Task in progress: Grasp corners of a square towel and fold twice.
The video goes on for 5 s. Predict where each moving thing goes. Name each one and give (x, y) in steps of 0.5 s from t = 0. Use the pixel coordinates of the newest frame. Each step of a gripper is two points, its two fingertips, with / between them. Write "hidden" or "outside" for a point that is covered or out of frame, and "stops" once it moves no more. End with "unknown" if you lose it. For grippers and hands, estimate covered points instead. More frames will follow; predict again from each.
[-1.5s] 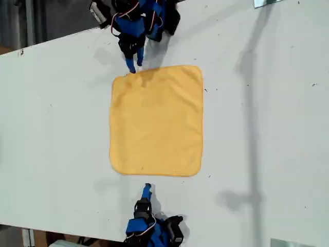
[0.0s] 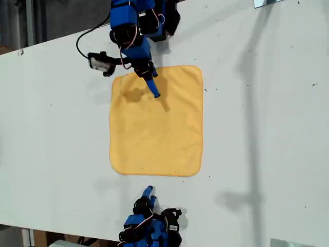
yellow towel: (157, 122) (156, 123) (156, 124) (156, 124) (156, 124) (156, 124) (156, 123) (152, 125) (135, 124) (121, 122) (122, 124)
robot's left gripper: (155, 194)/(154, 188) (157, 195)/(156, 188) (157, 195)/(156, 188) (164, 193)/(164, 185) (185, 176)/(189, 165) (193, 166)/(196, 156) (193, 165)/(193, 165) (181, 162)/(181, 162) (131, 161)/(131, 161) (102, 161)/(102, 161) (106, 164)/(106, 164)
robot's right gripper: (154, 73)/(156, 91) (174, 58)/(181, 77) (190, 71)/(196, 86) (192, 74)/(192, 74) (192, 73)/(192, 74) (193, 74)/(193, 74) (192, 74)/(192, 75) (171, 82)/(171, 82) (125, 89)/(125, 89) (100, 91)/(100, 91) (105, 91)/(105, 91)

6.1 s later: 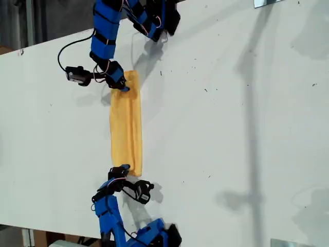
yellow towel: (126, 124) (126, 124) (126, 125) (127, 125) (127, 125) (127, 124) (126, 119) (124, 113) (124, 122) (124, 133) (125, 136)
robot's left gripper: (127, 168)/(127, 168) (132, 170)/(132, 170) (133, 170)/(133, 167) (134, 171)/(134, 163) (134, 172)/(134, 165) (135, 195)/(133, 189) (134, 198)/(130, 192) stops
robot's right gripper: (127, 82)/(127, 82) (132, 80)/(132, 80) (135, 76)/(135, 84) (125, 68)/(124, 87) (126, 65)/(126, 81) (127, 68)/(128, 82) (126, 65)/(126, 65) (116, 79)/(116, 79) (109, 115)/(109, 115) (112, 141)/(112, 142) (113, 144)/(116, 151)

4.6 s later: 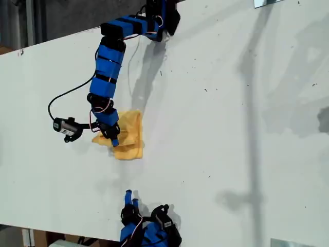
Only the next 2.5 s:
robot's left gripper: (134, 198)/(131, 192) (134, 198)/(131, 192) (134, 198)/(131, 192) (134, 198)/(130, 192) (136, 196)/(133, 190) (149, 190)/(143, 186)
robot's right gripper: (112, 143)/(112, 143) (113, 144)/(116, 152) (102, 118)/(105, 131) (137, 72)/(135, 84) (143, 63)/(140, 71) (144, 60)/(140, 65)

